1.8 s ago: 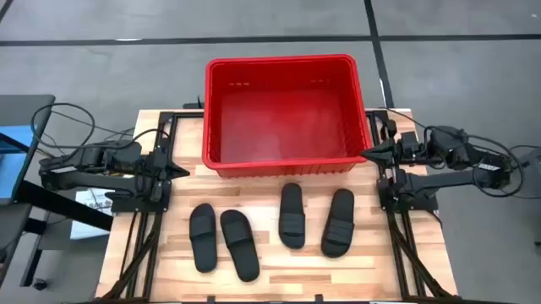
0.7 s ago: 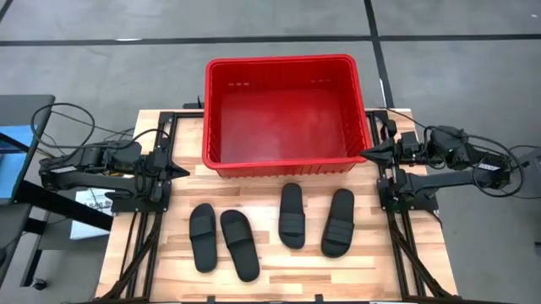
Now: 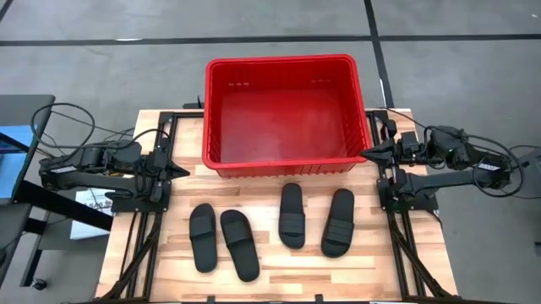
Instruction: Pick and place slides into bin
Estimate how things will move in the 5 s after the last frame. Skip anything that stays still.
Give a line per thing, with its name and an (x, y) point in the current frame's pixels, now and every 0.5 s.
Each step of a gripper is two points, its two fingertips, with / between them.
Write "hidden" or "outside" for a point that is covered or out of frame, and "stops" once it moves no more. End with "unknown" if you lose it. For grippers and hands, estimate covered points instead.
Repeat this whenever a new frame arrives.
robot's left gripper: (190, 175)/(190, 175) (192, 171)/(192, 171) (199, 165)/(199, 165) (151, 187)/(151, 187) (161, 190)/(161, 190) (174, 201)/(174, 201) (181, 203)/(181, 203) (190, 203)/(190, 203) (191, 214)/(191, 221) (196, 224)/(195, 232) (197, 229)/(197, 237)

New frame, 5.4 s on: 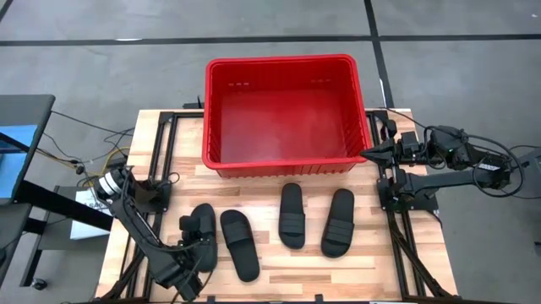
black slide sandal: (203, 237) (204, 237) (203, 236) (201, 234) (201, 234) (201, 234) (201, 234) (201, 234) (202, 235) (203, 243) (218, 256)
robot's left gripper: (199, 231)/(199, 238) (199, 232)/(200, 239) (196, 229)/(198, 235) (195, 227)/(197, 233) (200, 228)/(201, 233) (199, 227)/(200, 231) (199, 226)/(201, 233) (197, 222)/(199, 231) (199, 218)/(202, 227) (199, 225)/(199, 225) (210, 242)/(210, 242)

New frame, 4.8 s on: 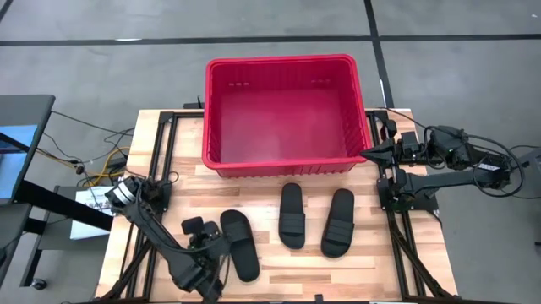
black slide sandal: (209, 255) (236, 257) (252, 192) (243, 117) (243, 84) (246, 87) (243, 99) (241, 107) (240, 114) (238, 120) (234, 117)
robot's left gripper: (204, 237)/(204, 237) (237, 233)/(237, 233) (249, 169)/(249, 169) (236, 99)/(237, 99) (240, 66)/(240, 66) (245, 78)/(245, 78) (242, 93)/(242, 93) (237, 101)/(237, 101) (243, 110)/(243, 110) (236, 105)/(236, 105) (236, 105)/(236, 105)

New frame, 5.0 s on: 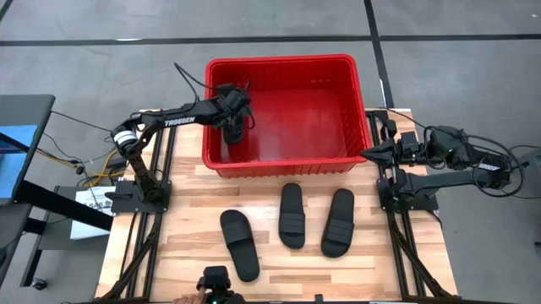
black slide sandal: (234, 117) (234, 117) (235, 118) (237, 119) (242, 119) stops
robot's left gripper: (236, 105)/(236, 105) (237, 106)/(237, 108) (238, 106)/(238, 108) (239, 108)/(239, 110) (238, 102)/(240, 110) (236, 101)/(238, 110) (241, 87)/(245, 97) (234, 89)/(237, 99) (231, 100)/(233, 111) (240, 120)/(240, 132) (240, 119)/(242, 131)
robot's right gripper: (359, 154)/(359, 154) (359, 154)/(359, 154) (359, 154)/(359, 154) (359, 154)/(359, 154) (359, 154)/(359, 154) (359, 154)/(359, 154) (359, 154)/(359, 154) (359, 154)/(359, 154) (359, 154)/(359, 154) (362, 150)/(362, 150) (376, 133)/(376, 133)

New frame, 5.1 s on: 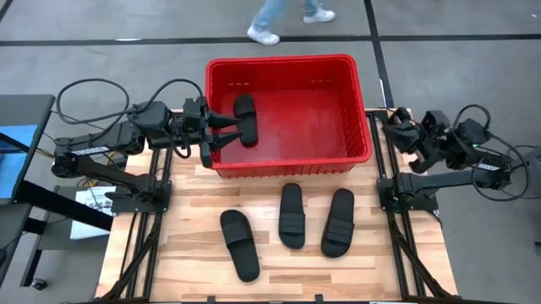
robot's left gripper: (240, 121)/(242, 133) (241, 128)/(242, 140) (241, 129)/(242, 142) (241, 129)/(241, 142) (242, 137)/(241, 149) (241, 139)/(241, 151) (241, 140)/(241, 152) (241, 142)/(240, 154) stops
robot's right gripper: (383, 128)/(383, 128) (391, 114)/(391, 114) (339, 166)/(339, 166) (325, 201)/(325, 201) (312, 231)/(311, 229) (293, 240)/(293, 234) (298, 229)/(297, 222) (300, 222)/(299, 214) (302, 220)/(301, 212) (296, 225)/(295, 218) (297, 225)/(297, 225)

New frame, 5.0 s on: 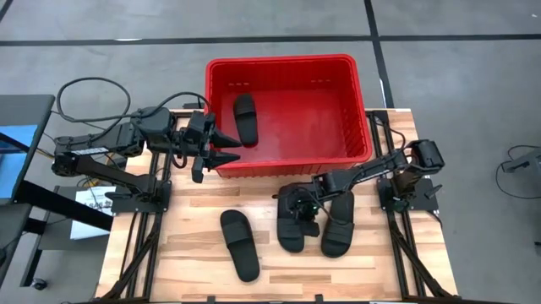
black slide sandal: (290, 220) (292, 212) (292, 195) (292, 139) (267, 118) (247, 114) (247, 117) (246, 124) (245, 130) stops
robot's left gripper: (241, 146)/(240, 157) (241, 146)/(240, 157) (241, 146)/(240, 157) (240, 138)/(239, 150) (210, 113)/(210, 127) (201, 113)/(202, 127) stops
robot's right gripper: (297, 225)/(297, 225) (299, 221)/(299, 221) (299, 205)/(299, 205) (295, 150)/(295, 150) (271, 126)/(271, 126) (250, 122)/(250, 122) (249, 124)/(249, 124) (249, 134)/(249, 134) (249, 139)/(249, 139) stops

